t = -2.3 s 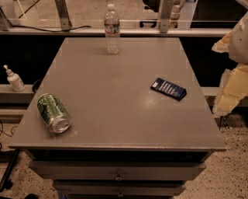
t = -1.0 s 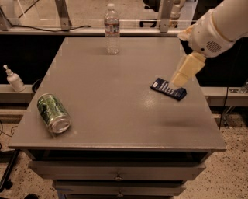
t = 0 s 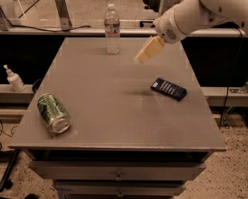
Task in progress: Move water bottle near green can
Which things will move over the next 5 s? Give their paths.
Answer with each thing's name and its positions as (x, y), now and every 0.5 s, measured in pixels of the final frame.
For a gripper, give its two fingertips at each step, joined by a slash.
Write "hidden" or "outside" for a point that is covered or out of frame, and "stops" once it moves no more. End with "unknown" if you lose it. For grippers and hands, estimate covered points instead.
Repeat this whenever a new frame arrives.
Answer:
clear plastic water bottle: (112, 30) (112, 30) (112, 30) (112, 30) (112, 30) (111, 30) (110, 30) (115, 30) (120, 31) (121, 38) (119, 45)
robot gripper: (136, 61)/(154, 22) (124, 59)/(145, 24) (112, 55)/(134, 27) (104, 52)/(126, 27) (98, 48)/(119, 26) (96, 46)/(116, 26) (99, 40)/(105, 33) (104, 41)/(110, 34) (108, 42)/(114, 34) (110, 49)/(114, 41) (107, 58)/(112, 48)

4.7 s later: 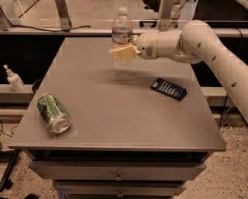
clear plastic water bottle: (122, 40) (118, 50) (112, 65) (99, 82) (93, 88) (91, 89) (91, 89) (91, 88) (88, 89) (82, 91) (77, 94)
robot gripper: (110, 52)/(114, 43) (105, 64)/(110, 53) (100, 79)/(103, 66) (86, 98)/(90, 83) (79, 104)/(83, 89) (77, 105)/(81, 90) (77, 105)/(81, 90) (77, 104)/(82, 88) (73, 112)/(80, 87) (67, 125)/(77, 85) (62, 138)/(74, 83)

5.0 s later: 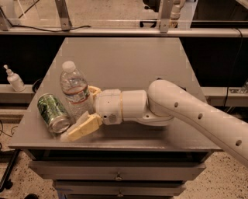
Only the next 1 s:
robot gripper: (62, 138)/(74, 83) (64, 136)/(78, 82) (79, 126)/(95, 74)

